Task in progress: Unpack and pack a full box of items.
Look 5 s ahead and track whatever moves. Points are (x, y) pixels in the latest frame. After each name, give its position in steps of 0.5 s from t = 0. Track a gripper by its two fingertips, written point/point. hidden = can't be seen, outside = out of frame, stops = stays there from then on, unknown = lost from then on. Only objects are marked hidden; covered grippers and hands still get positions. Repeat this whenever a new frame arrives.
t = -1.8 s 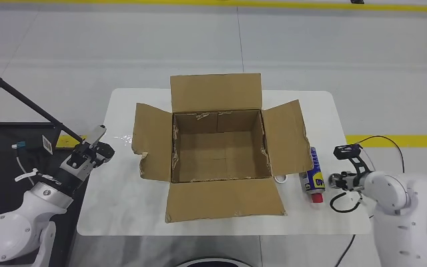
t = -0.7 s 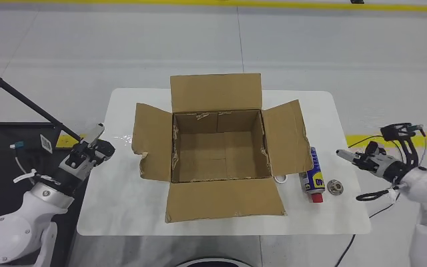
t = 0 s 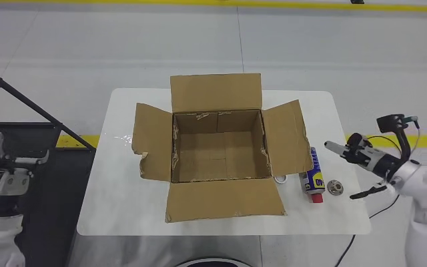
cardboard box: (220, 148) (220, 148) (220, 148) (220, 148) (220, 148) (218, 148) (217, 148) (214, 148) stops
robot's left gripper: (37, 146)/outside (84, 159)/(59, 161) (25, 157)/outside outside outside outside outside outside outside outside (31, 164)/outside
robot's right gripper: (324, 144)/(351, 138) (313, 133)/(333, 138) (312, 133)/(326, 137) (295, 137)/(311, 141) (285, 140)/(300, 141) (275, 148)/(291, 143) (272, 146)/(290, 145) (268, 148)/(285, 146) (308, 148)/(337, 145) (324, 155)/(360, 160) (326, 171)/(366, 169)

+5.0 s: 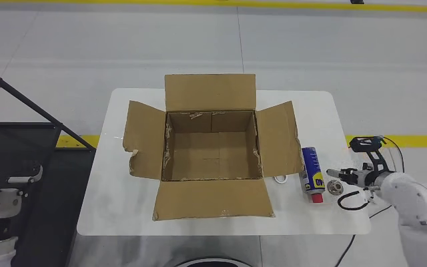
round metal flange: (335, 188) (335, 188) (335, 188) (336, 184) (338, 178) (304, 138) (268, 110) (228, 127) (204, 142) (194, 156) (199, 157)
robot's right gripper: (326, 171)/(366, 169) (330, 180)/(358, 180) (329, 183)/(351, 183) (329, 185)/(342, 185) (338, 176)/(343, 176) (342, 111)/(346, 112) (259, 109)/(263, 109) (219, 129)/(223, 128) (209, 137)/(214, 135) (191, 154)/(195, 151) (191, 157)/(199, 150)

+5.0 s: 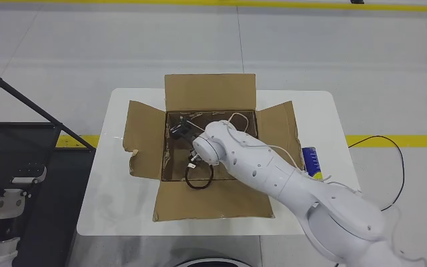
blue WD-40 spray can: (312, 174) (312, 174) (312, 174) (312, 174) (312, 174) (312, 174) (313, 174) (330, 145) (336, 103) (258, 95) (206, 134)
robot's right gripper: (191, 157)/(199, 150) (187, 151)/(207, 136) (196, 142)/(222, 124) (283, 129)/(332, 125) (300, 160)/(341, 159) (292, 171)/(330, 169) (295, 176)/(327, 175) (307, 163)/(328, 164) (326, 101)/(349, 107) (234, 101)/(253, 94) (199, 150)/(214, 135)

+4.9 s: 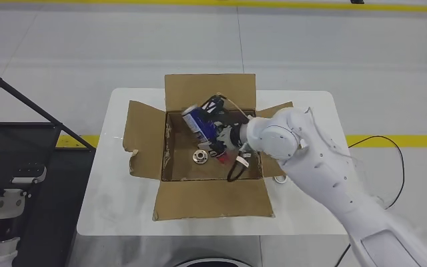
blue WD-40 spray can: (205, 131) (210, 144) (213, 149) (217, 151) stops
robot's right gripper: (199, 146)/(213, 130) (205, 162)/(219, 147) (208, 160)/(222, 145) (206, 164)/(230, 141) (207, 151)/(239, 125) (254, 143)/(297, 124) (298, 152)/(345, 141) (300, 185)/(340, 169) (298, 188)/(332, 174) (290, 182)/(325, 169) (289, 169)/(315, 164)

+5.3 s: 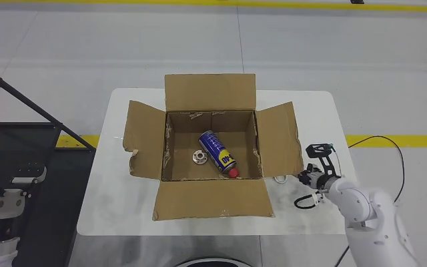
silver ring fitting: (280, 177) (280, 177) (280, 177) (281, 175) (283, 173) (326, 137) (289, 132) (235, 127) (215, 135) (218, 135) (219, 133)
robot's right gripper: (287, 170)/(309, 168) (280, 173)/(300, 169) (278, 176)/(294, 173) (277, 177)/(287, 174) (286, 173)/(287, 173) (317, 150)/(318, 150) (311, 107)/(312, 107) (234, 122)/(235, 122) (219, 134)/(220, 133) (229, 137)/(233, 133) (226, 137)/(242, 122)

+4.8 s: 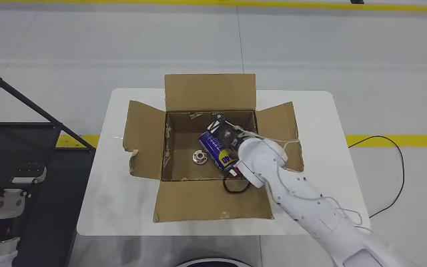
robot's left gripper: (36, 165)/outside (57, 167)/(15, 152) (108, 168)/(85, 147) (111, 162)/(94, 143) (135, 148)/(130, 132) (151, 147)/(145, 133) (170, 157)/(170, 141) (177, 163)/(181, 146) (176, 160)/(177, 142) (160, 149)/(147, 128) (160, 149)/(147, 128)
robot's right gripper: (230, 137)/(237, 130) (226, 136)/(259, 111) (254, 132)/(288, 107) (264, 122)/(296, 107) (288, 129)/(311, 127) (279, 145)/(281, 134) (249, 150)/(248, 137) (231, 161)/(238, 143) (228, 167)/(236, 149) (255, 142)/(257, 129) (255, 142)/(257, 129)

